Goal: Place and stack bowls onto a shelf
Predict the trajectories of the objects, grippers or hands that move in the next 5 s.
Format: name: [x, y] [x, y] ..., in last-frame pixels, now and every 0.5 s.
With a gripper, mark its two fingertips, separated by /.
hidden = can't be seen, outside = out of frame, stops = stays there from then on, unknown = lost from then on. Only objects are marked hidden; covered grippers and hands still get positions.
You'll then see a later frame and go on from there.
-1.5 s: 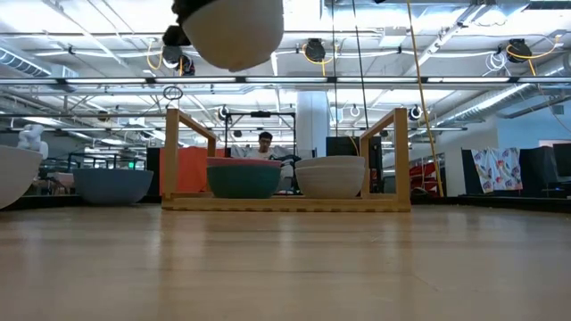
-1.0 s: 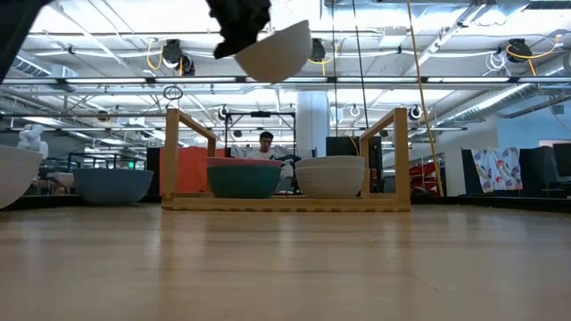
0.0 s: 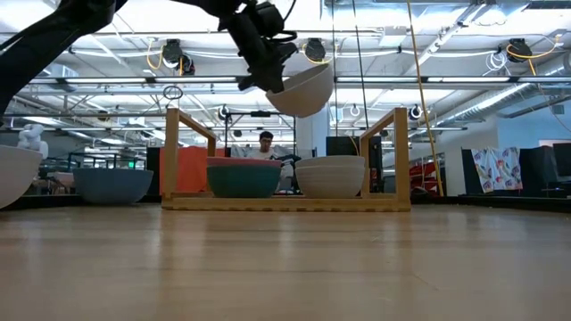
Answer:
white ribbed bowl: [301, 90] [309, 107] [318, 123] [322, 138] [325, 149] [325, 146] [326, 144] [327, 142] [330, 139] [336, 136] [327, 147]
robot's left gripper: [282, 93]/[282, 93] [293, 107]/[293, 107] [302, 122]/[303, 122] [304, 138]/[304, 137] [307, 147]/[308, 147] [306, 143]/[309, 141] [308, 132]/[311, 131] [313, 130]/[316, 128] [310, 133]/[313, 131] [314, 130]/[317, 129] [308, 135]/[310, 134]

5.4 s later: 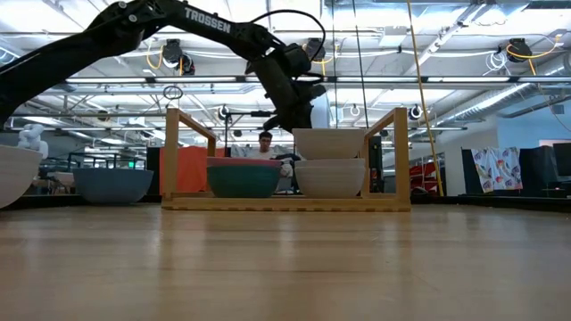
white ribbed bowl: [329, 148] [330, 153] [331, 158] [330, 160] [326, 162] [319, 164] [315, 166] [315, 166] [325, 164] [333, 163] [333, 164]
white ribbed bowl: [330, 175] [331, 174] [332, 174] [331, 174] [327, 174] [321, 173] [317, 172] [317, 172] [327, 173] [334, 174] [334, 174]
robot's left gripper: [311, 134]/[314, 132] [311, 130]/[317, 127] [312, 119]/[316, 116] [310, 122]/[310, 122] [303, 142]/[303, 142] [312, 117]/[312, 117] [319, 116]/[319, 116] [334, 128]/[334, 128] [343, 143]/[343, 143] [345, 126]/[345, 126] [306, 81]/[306, 80]

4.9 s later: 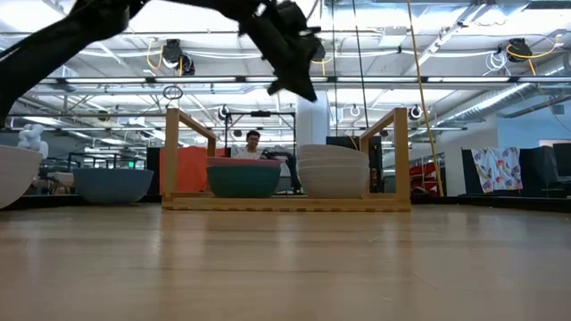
robot's left gripper: [316, 92]/[316, 92] [266, 29]/[266, 29] outside outside outside stops
robot's right gripper: outside outside outside outside/[558, 4] outside outside outside outside outside outside outside

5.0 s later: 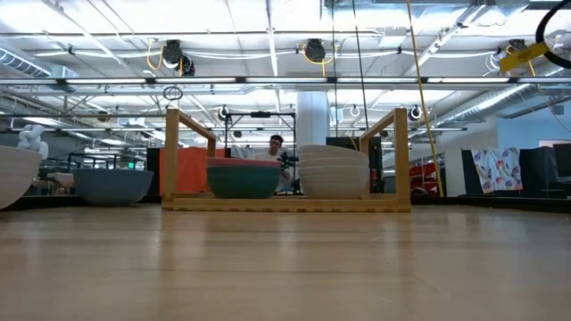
white ribbed bowl: hidden [566, 37] [380, 3] [358, 34] [336, 66] [321, 99] [332, 132] [336, 151] stops
robot's right gripper: outside outside [369, 17]/[369, 17] [318, 16]/[318, 16] [308, 65]/[308, 65] [324, 108]/[324, 108] [335, 141]/[335, 141] [337, 156]/[337, 156] [334, 155]/[335, 157] [328, 140]/[329, 142] [319, 129]/[319, 130]

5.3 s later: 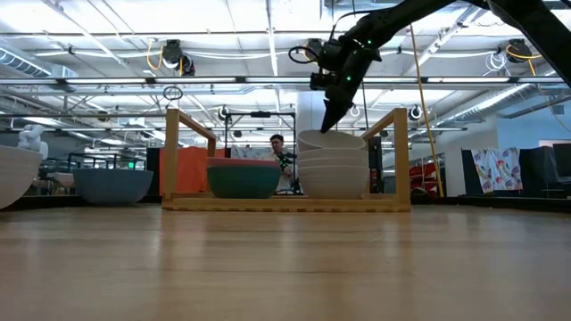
robot's left gripper: outside outside outside outside outside outside outside outside [165, 2]/[167, 1] [151, 35]/[152, 31] [61, 68]/[56, 63]
robot's right gripper: [322, 131]/[322, 131] [321, 128]/[321, 129] [318, 119]/[317, 119] [317, 118]/[316, 118] [318, 131]/[318, 131] [316, 142]/[316, 142] [309, 110]/[309, 110] [329, 59]/[329, 59] [353, 22]/[353, 22] [360, 18]/[360, 18] [363, 21]/[363, 21]

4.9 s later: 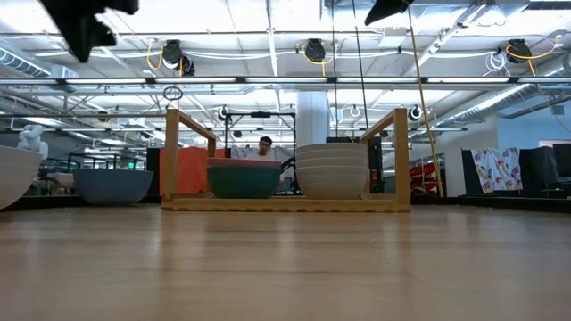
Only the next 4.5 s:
robot's left gripper: [77, 57]/[73, 52] [20, 94]/[19, 93] [1, 124]/outside [41, 131]/[32, 127] [24, 149]/[7, 145] [5, 141]/outside [35, 152]/[15, 151] [28, 155]/[7, 153] [38, 158]/[19, 158] [35, 170]/[14, 170]

